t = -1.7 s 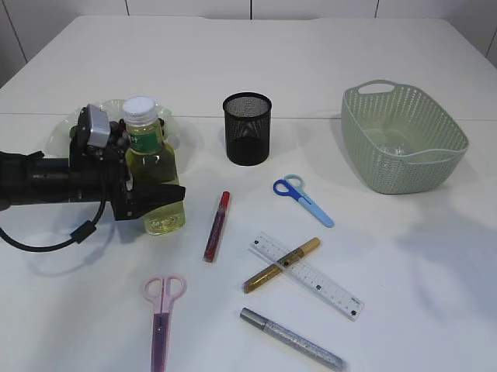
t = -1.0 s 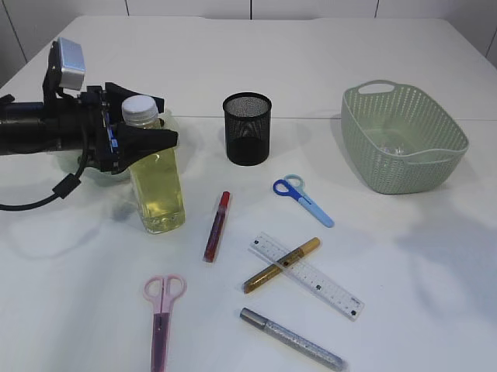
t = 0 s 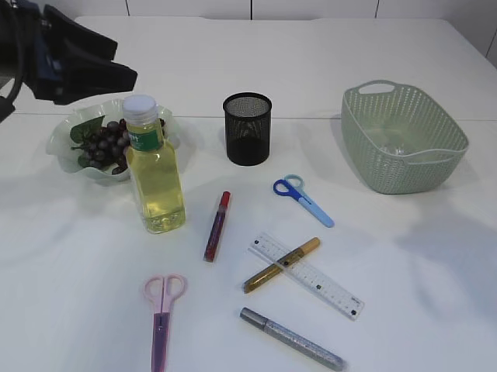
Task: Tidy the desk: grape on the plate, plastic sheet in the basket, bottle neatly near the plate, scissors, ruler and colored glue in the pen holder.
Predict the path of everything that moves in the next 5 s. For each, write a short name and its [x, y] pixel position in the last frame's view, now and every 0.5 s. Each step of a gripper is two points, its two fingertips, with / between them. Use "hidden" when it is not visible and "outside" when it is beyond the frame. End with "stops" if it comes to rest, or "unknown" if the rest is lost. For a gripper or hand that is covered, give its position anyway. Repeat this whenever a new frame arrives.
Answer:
blue scissors: [301, 199] [301, 199] [301, 199] [301, 199] [301, 199] [301, 199] [301, 199] [301, 199] [301, 199] [301, 200] [292, 187]
robot's left gripper: [116, 53]/[133, 78] [54, 68]/[76, 93] outside outside/[4, 259] outside/[15, 257] outside/[3, 282] outside/[4, 279] outside/[8, 268] outside/[8, 266] outside/[9, 266] outside/[11, 265]
robot's right gripper: outside outside outside [457, 187]/outside [366, 128]/[398, 119] [306, 163]/[329, 152] [294, 181]/[315, 170] [293, 195]/[313, 185] [292, 206]/[312, 196] [298, 203]/[307, 198] [293, 197]/[302, 192]

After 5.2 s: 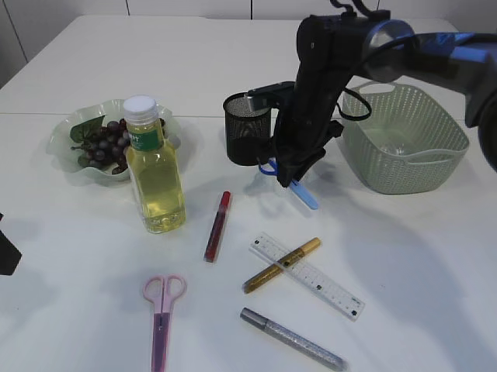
blue scissors: [288, 181] [270, 105] [248, 38] [245, 50] [250, 84] [256, 118] [256, 122] stops
robot's left gripper: outside/[11, 265] outside/[12, 261] outside/[14, 255] outside/[14, 255] outside/[14, 256] outside/[13, 259] [6, 259]/[27, 257] [43, 285]/[64, 286] [112, 298]/[137, 294] [133, 326]/[169, 320] [158, 310]/[193, 302]
robot's right gripper: [286, 185]/[295, 181] [273, 99]/[282, 100] [241, 34]/[248, 34] [241, 49]/[247, 47] [236, 63]/[251, 59] [269, 54]/[291, 55] [321, 32]/[351, 31] [390, 176]/[424, 168] [397, 208]/[431, 199] [392, 207]/[426, 199] [392, 207]/[426, 199]

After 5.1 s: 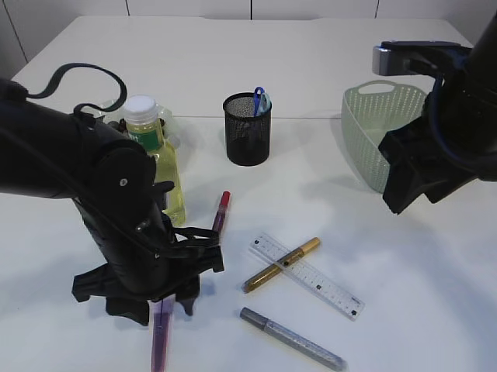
pink scissors: [162, 320] [162, 320] [162, 320] [162, 320] [162, 320] [163, 320] [165, 311] [172, 278] [179, 244] [215, 227] [248, 209]
robot's left gripper: [153, 314]/[189, 306] [142, 310]/[178, 302] [142, 321]/[178, 314] [144, 328]/[179, 321] [150, 318]/[180, 314] [156, 320]/[169, 318] [160, 316]/[172, 315] [163, 298]/[175, 298] [180, 236]/[192, 237] [212, 216]/[224, 218] [247, 200]/[260, 202]
robot's right gripper: [392, 207]/[426, 198] [391, 205]/[424, 197] [390, 205]/[424, 196] [390, 205]/[424, 196] [391, 205]/[424, 196] [390, 204]/[424, 196] [390, 204]/[424, 196] [390, 204]/[424, 196] [386, 198]/[419, 190] [348, 176]/[379, 173] [325, 163]/[356, 163]

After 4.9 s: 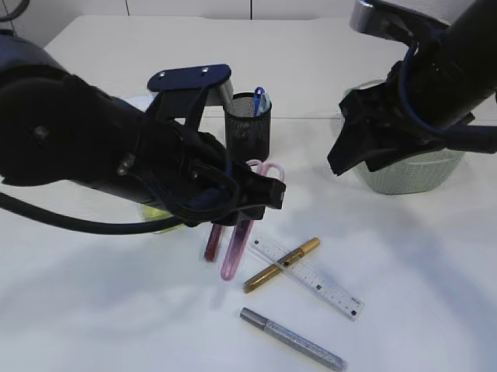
pink scissors: [246, 216] [252, 188] [258, 175] [261, 170] [262, 169] [264, 167] [263, 170] [264, 169] [272, 169] [276, 149] [264, 98]
robot's left gripper: [245, 209]/[257, 211] [251, 179]/[264, 180] [257, 166]/[270, 166] [259, 162]/[272, 162] [262, 157]/[275, 157] [263, 157]/[275, 157] [262, 158]/[275, 158] [259, 157]/[276, 158] [244, 156]/[284, 159] [172, 160]/[193, 164] [83, 230]/[101, 231]
robot's right gripper: [335, 169]/[366, 167] [291, 133]/[320, 139] [269, 107]/[297, 118] [262, 107]/[290, 119] [261, 107]/[289, 119] [250, 119]/[274, 132] [258, 124]/[261, 126] [258, 124]/[261, 126] [261, 126]/[264, 127] [272, 113]/[275, 114] [258, 56]/[261, 57]

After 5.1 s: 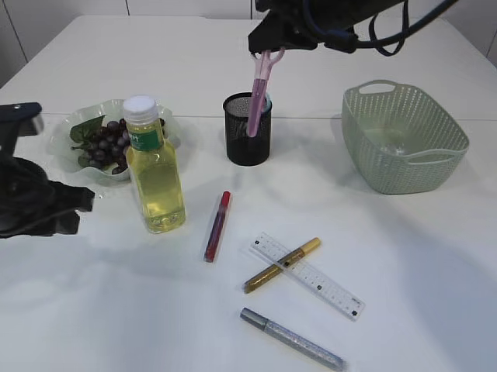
pink scissors: [261, 85] [259, 75] [253, 79] [248, 99] [245, 127] stops
robot's left gripper: [61, 229]/[79, 228] [23, 222]/[42, 219] [20, 223]/[39, 220] [20, 222]/[39, 220] outside/[16, 254] outside outside [16, 236]/[36, 238] [12, 230]/[50, 233] [11, 227]/[50, 231] [12, 225]/[51, 229]
robot's right gripper: [257, 48]/[259, 49] [254, 35]/[257, 36] [249, 40]/[252, 40] [238, 53]/[254, 53] [262, 61]/[284, 64] [293, 40]/[319, 45] [293, 106]/[324, 101] [280, 175]/[310, 163] [264, 241]/[289, 222] [247, 236]/[273, 213] [250, 254]/[274, 230]

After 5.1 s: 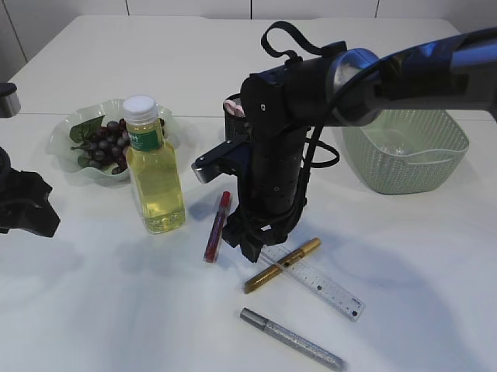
clear plastic ruler: [306, 276] [306, 278] [307, 279] [308, 281] [311, 257] [300, 193] [272, 119] [246, 61] [247, 63] [249, 71] [255, 109]
robot's left gripper: [13, 225]/[50, 229] [13, 226]/[50, 229] [13, 226]/[50, 229] [13, 226]/[50, 229] [13, 226]/[49, 229] [11, 230]/[47, 233] outside/[33, 260] outside/[28, 266] outside/[24, 272] outside/[24, 271] outside/[26, 268]
robot's right gripper: [250, 255]/[274, 232] [252, 258]/[276, 234] [255, 260]/[275, 239] [259, 256]/[272, 243] [261, 247]/[274, 234] [269, 161]/[284, 156] [260, 48]/[274, 49] [242, 15]/[255, 16] [242, 5]/[255, 3] [243, 23]/[256, 19] [239, 21]/[257, 20]

